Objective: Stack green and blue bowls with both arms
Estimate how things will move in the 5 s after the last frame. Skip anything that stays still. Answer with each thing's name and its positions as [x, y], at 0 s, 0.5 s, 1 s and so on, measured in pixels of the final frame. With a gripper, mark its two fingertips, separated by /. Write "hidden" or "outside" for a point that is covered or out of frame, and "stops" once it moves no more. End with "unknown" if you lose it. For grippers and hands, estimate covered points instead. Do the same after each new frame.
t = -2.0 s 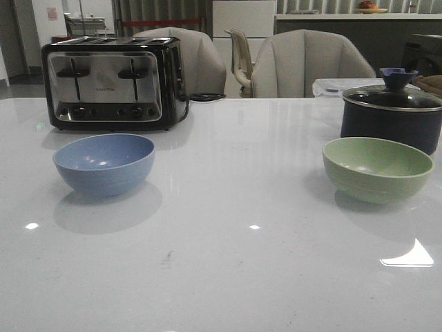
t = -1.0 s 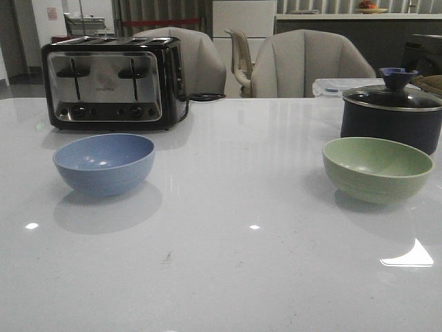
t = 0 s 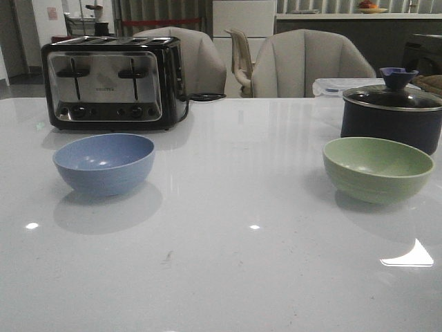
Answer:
green bowl: [378, 170] [378, 170] [378, 170] [378, 170] [378, 170] [376, 167] [293, 91] [238, 155] [228, 181] stops
robot's right gripper: outside outside outside [432, 124]/outside [409, 170]/outside [417, 173]/[433, 175] [330, 72]/[344, 72] [261, 148]/[274, 147] [253, 175]/[281, 172] [284, 68]/[318, 66] [405, 93]/outside

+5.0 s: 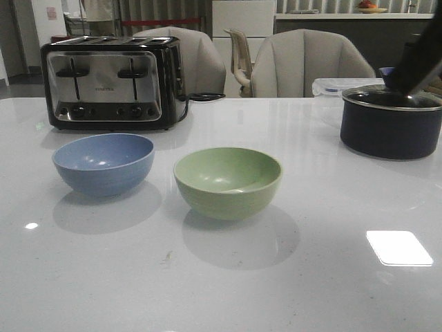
blue bowl: [104, 164] [104, 164] [104, 164] [104, 164] [101, 151] [93, 118] [144, 73] [222, 149] [226, 163] stops
robot's left gripper: outside outside outside [40, 146]/[74, 147] [58, 171]/[78, 172] [54, 156]/[62, 157] [105, 75]/[114, 73] [189, 141]/[199, 141] [171, 107]/[201, 108] [83, 7]/[114, 2] outside
robot's right gripper: [403, 93]/outside outside stops

